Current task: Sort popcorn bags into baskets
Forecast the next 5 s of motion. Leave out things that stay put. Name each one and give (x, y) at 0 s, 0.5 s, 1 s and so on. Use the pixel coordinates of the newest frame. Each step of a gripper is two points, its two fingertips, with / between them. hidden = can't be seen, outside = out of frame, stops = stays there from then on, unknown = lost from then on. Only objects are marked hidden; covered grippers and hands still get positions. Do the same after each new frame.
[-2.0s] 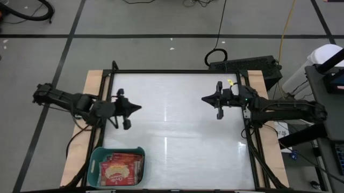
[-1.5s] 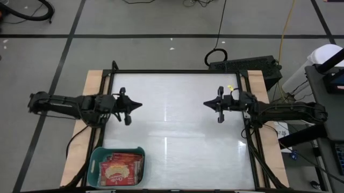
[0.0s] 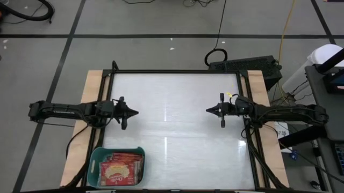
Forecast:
robot's right gripper: (205, 110)/(205, 110) (210, 108)/(210, 108) (215, 109)/(215, 109) (215, 107)/(215, 107) (215, 113)/(215, 113) (216, 117)/(216, 117) stops

